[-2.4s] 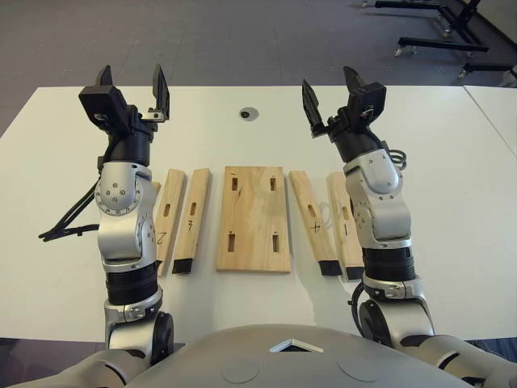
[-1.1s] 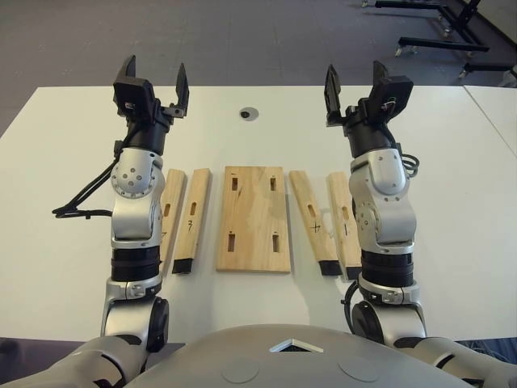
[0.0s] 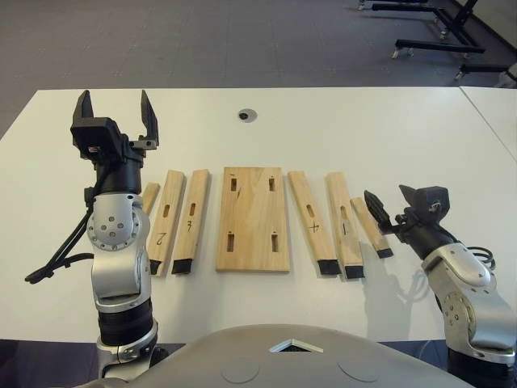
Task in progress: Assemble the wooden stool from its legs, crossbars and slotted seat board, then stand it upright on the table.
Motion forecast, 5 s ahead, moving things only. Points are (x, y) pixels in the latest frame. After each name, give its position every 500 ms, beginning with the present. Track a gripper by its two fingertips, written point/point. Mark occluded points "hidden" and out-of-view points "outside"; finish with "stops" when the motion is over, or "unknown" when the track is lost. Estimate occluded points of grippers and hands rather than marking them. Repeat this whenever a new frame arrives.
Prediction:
short wooden crossbar: (372, 227) (369, 228) (366, 229) (364, 218) (361, 134) (285, 107) (225, 86) (225, 86) (225, 87) (196, 85) (154, 147)
wooden leg marked 1: (345, 225) (343, 225) (341, 225) (335, 225) stops
left gripper: (87, 90)/(144, 90) (87, 93)/(143, 92) (87, 96)/(143, 95) (80, 93)/(137, 90) (121, 82)/(167, 78) (185, 68)/(216, 59) (234, 57)/(252, 45) (226, 60)/(237, 50) (225, 61)/(234, 52) (197, 59)/(206, 50) (155, 125)/(164, 121)
right gripper: (365, 191)/(400, 185) (360, 212)/(387, 205) (355, 233)/(375, 226) (358, 225)/(374, 220) (354, 144)/(372, 140) (288, 127)/(303, 113) (235, 113)/(247, 91) (235, 113)/(247, 92) (235, 114)/(246, 92) (267, 84)/(288, 60) (299, 70)/(330, 61)

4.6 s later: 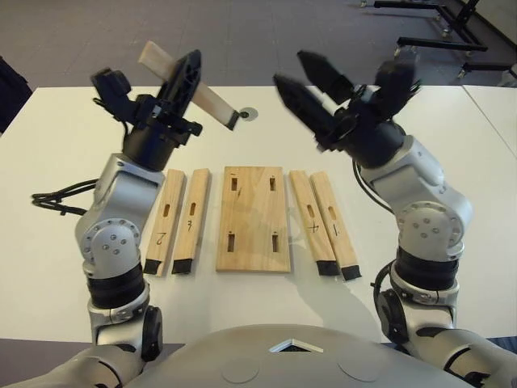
short wooden crossbar: (189, 85) (145, 162) (146, 176) (146, 188) (146, 188) (145, 188) (140, 184) (149, 186) (152, 190) (155, 192) (158, 192)
left gripper: (190, 59)/(199, 50) (146, 141)/(155, 139) (145, 156)/(154, 155) (144, 168)/(153, 167) (144, 168)/(152, 168) (143, 169)/(151, 168) (139, 165)/(147, 164) (147, 167)/(154, 166) (150, 171)/(158, 170) (151, 176)/(162, 174) (145, 178)/(169, 175)
right gripper: (275, 76)/(299, 52) (305, 68)/(338, 63) (295, 71)/(329, 61) (287, 73)/(322, 60) (287, 72)/(322, 59) (287, 71)/(322, 57) (285, 69)/(321, 57) (284, 71)/(318, 59) (287, 67)/(322, 56) (292, 62)/(326, 52) (291, 61)/(326, 50)

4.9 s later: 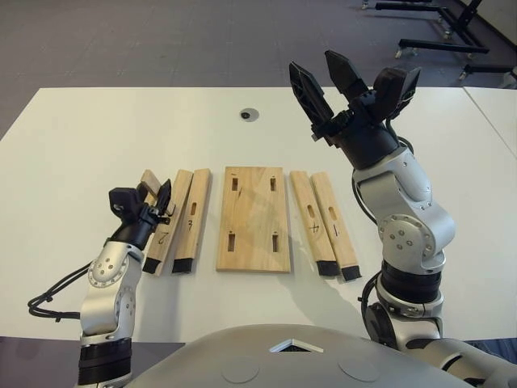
short wooden crossbar: (158, 192) (154, 192) (154, 192) (155, 191) (158, 191) (157, 192) (157, 192) (157, 192) (158, 192) (159, 191) (154, 177)
wooden leg marked 2: (168, 221) (168, 221) (168, 221) (169, 221) (170, 220) (170, 220) (170, 220) (170, 220) (170, 220) (171, 219) (176, 203)
left gripper: (144, 182)/(170, 179) (148, 160)/(169, 161) (109, 91)/(137, 91) (111, 84)/(138, 84) (142, 117)/(165, 117) (118, 112)/(143, 111) (112, 135)/(137, 134) (140, 195)/(163, 197) (147, 221)/(173, 224) (152, 233)/(178, 235) (156, 223)/(179, 224)
right gripper: (292, 62)/(326, 51) (287, 58)/(324, 45) (280, 59)/(316, 46) (275, 61)/(311, 46) (274, 61)/(310, 45) (283, 74)/(320, 64) (287, 84)/(323, 77) (284, 86)/(320, 77) (281, 83)/(317, 74) stops

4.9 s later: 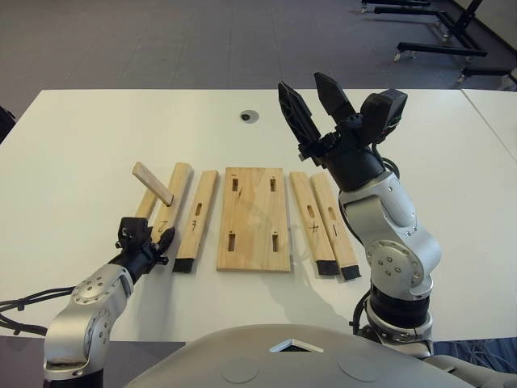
short wooden crossbar: (153, 183) (160, 151) (168, 119) (176, 101) (187, 105) (198, 109) (220, 115) (251, 106) (249, 118) (251, 130) (252, 138)
wooden leg marked 2: (169, 212) (202, 170) (235, 128) (258, 107) (266, 117) (273, 127) (294, 125) (309, 108) (301, 117) (298, 132) (296, 141)
left gripper: (151, 227)/(174, 227) (178, 205)/(198, 210) (205, 183)/(223, 194) (223, 171)/(238, 186) (227, 175)/(240, 191) (231, 179)/(241, 196) (226, 178)/(232, 195) (225, 194)/(239, 215) (226, 212)/(238, 237) (223, 217)/(232, 246) (220, 218)/(227, 248)
right gripper: (280, 82)/(316, 73) (286, 80)/(312, 73) (291, 79)/(308, 73) (290, 76)/(302, 72) (282, 70)/(294, 69) (273, 65)/(286, 66) (279, 73)/(283, 64) (285, 82)/(292, 63) (273, 106)/(280, 82) (272, 123)/(279, 100) (271, 134)/(278, 113)

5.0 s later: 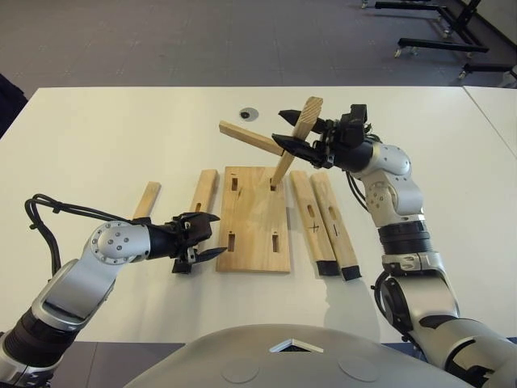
short wooden crossbar: (252, 138) (251, 156) (256, 149) (257, 143) stops
wooden leg marked 2: (296, 141) (297, 154) (299, 150) (298, 143) stops
left gripper: (220, 218)/(227, 248) (220, 215)/(226, 245) (217, 217)/(225, 247) (224, 215)/(232, 242) (223, 213)/(232, 240) (226, 204)/(236, 230) (228, 201)/(238, 228) (229, 201)/(240, 228) (198, 171)/(222, 192) (182, 153)/(211, 169) (173, 142)/(206, 156)
right gripper: (271, 134)/(278, 113) (275, 151)/(278, 129) (281, 138)/(284, 122) (278, 148)/(285, 129) (295, 103)/(308, 74) outside (261, 44)/(284, 22) outside (376, 93)/(402, 97) (349, 156)/(382, 152) (322, 221)/(360, 209)

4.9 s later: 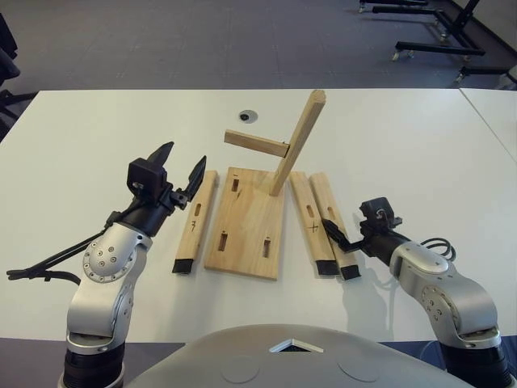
wooden leg marked 1: (335, 226) (336, 226) (352, 195) (390, 117) (429, 40) (358, 44) (260, 69) (192, 112) (194, 111) (196, 111) (199, 112)
left gripper: (173, 142)/(205, 156) (176, 142)/(208, 157) (179, 135)/(211, 151) (183, 119)/(214, 136) (187, 103)/(217, 122) (212, 98)/(235, 125) (242, 96)/(256, 133) (256, 96)/(271, 133) (257, 98)/(270, 130) stops
right gripper: (322, 219)/(361, 208) (322, 227)/(356, 216) (337, 202)/(367, 193) (372, 128)/(403, 124) (408, 53)/(439, 54) (354, 85)/(377, 70) (278, 144)/(291, 106) (248, 184)/(260, 144) stops

